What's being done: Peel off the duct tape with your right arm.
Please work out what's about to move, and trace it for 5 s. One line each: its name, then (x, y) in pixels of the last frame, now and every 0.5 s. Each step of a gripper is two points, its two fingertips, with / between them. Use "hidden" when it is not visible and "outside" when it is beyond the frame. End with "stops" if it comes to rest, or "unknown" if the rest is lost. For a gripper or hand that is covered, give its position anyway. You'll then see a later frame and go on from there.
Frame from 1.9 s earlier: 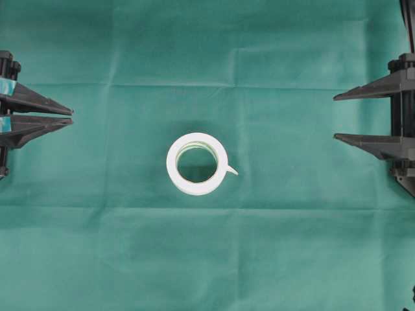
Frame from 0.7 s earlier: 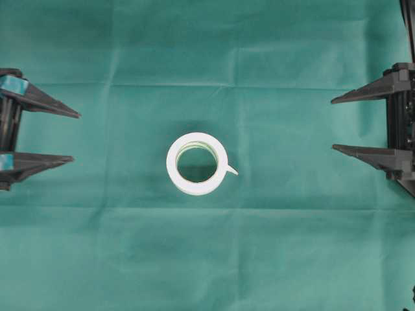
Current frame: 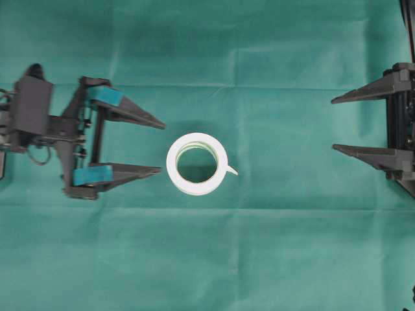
white duct tape roll: (197, 164) (197, 164) (197, 164) (197, 164) (197, 164) (197, 164) (197, 164) (192, 160) (184, 163) (183, 159) (187, 148)
robot's left gripper: (176, 123)/(168, 178) (205, 134)/(198, 188) (209, 159)/(201, 209) (209, 164)/(201, 211) (210, 169)/(203, 212) (211, 171)/(204, 211) (212, 172)/(206, 211) (210, 179)/(207, 201) (203, 186)/(201, 195) (200, 186)/(198, 196) (204, 178)/(201, 189)

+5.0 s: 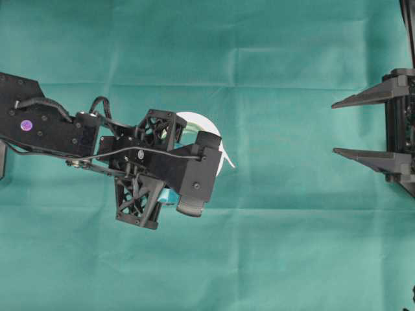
white duct tape roll: (187, 148) (192, 130) (194, 122) (194, 121) (194, 122) (193, 123) (193, 123) (193, 123) (194, 123) (194, 122) (194, 126)
robot's left gripper: (204, 178)/(201, 189) (210, 159)/(207, 170) (211, 152)/(208, 163) (211, 152)/(209, 163) (211, 152)/(209, 163) (211, 153)/(208, 165) (211, 155)/(208, 166) (211, 156)/(208, 167) (211, 156)/(208, 167) (211, 156)/(208, 167) (206, 157)/(203, 168)
robot's right gripper: (355, 157)/(351, 109) (346, 159)/(341, 112) (310, 160)/(306, 114) (269, 159)/(267, 114) (251, 152)/(251, 109) (250, 140)/(250, 113) (250, 128)/(250, 123) (250, 126)/(250, 125) (251, 126)/(251, 125) (253, 124)/(253, 124) (254, 124)/(254, 124)

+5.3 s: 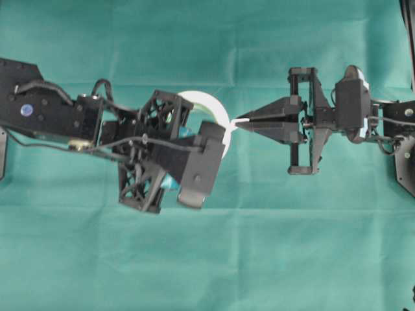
white duct tape roll: (193, 128) (192, 141) (190, 165) (191, 195) (192, 222) (195, 235) (198, 247) (196, 247) (194, 248) (192, 243) (191, 192)
robot's left gripper: (205, 167)/(201, 178) (204, 174)/(199, 185) (194, 205)/(188, 214) (190, 223)/(182, 231) (184, 248)/(175, 255) (185, 263)/(176, 270) (183, 280)/(174, 286) (181, 278)/(172, 285) (181, 278)/(172, 284) (181, 276)/(172, 283) (189, 232)/(181, 240)
robot's right gripper: (255, 124)/(255, 124) (256, 122)/(256, 122) (258, 114)/(258, 114) (258, 113)/(258, 113) (258, 110)/(258, 110) (258, 109)/(258, 109) (257, 109)/(257, 109) (257, 110)/(257, 110) (257, 111)/(257, 110) (257, 123)/(261, 88) (261, 131)/(265, 91)

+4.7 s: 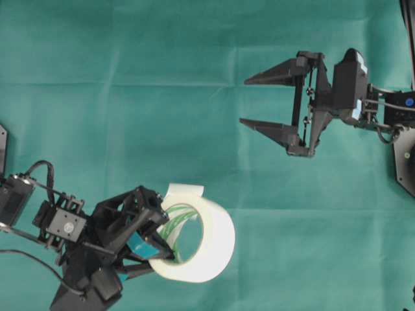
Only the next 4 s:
white duct tape roll: (191, 238) (192, 160) (185, 102) (172, 58) (167, 59) (180, 95) (182, 112) (183, 128) (184, 137)
robot's left gripper: (184, 263)/(176, 269) (195, 189)/(188, 198) (191, 100)/(187, 110) (184, 73)/(181, 83) (180, 85)/(177, 95) (191, 120)/(188, 129) (201, 141)/(199, 150) (204, 150)/(202, 159) unknown
robot's right gripper: (258, 126)/(263, 87) (264, 137)/(266, 97) (265, 148)/(266, 108) (265, 151)/(266, 110) (266, 156)/(266, 115) (268, 157)/(267, 117) stops

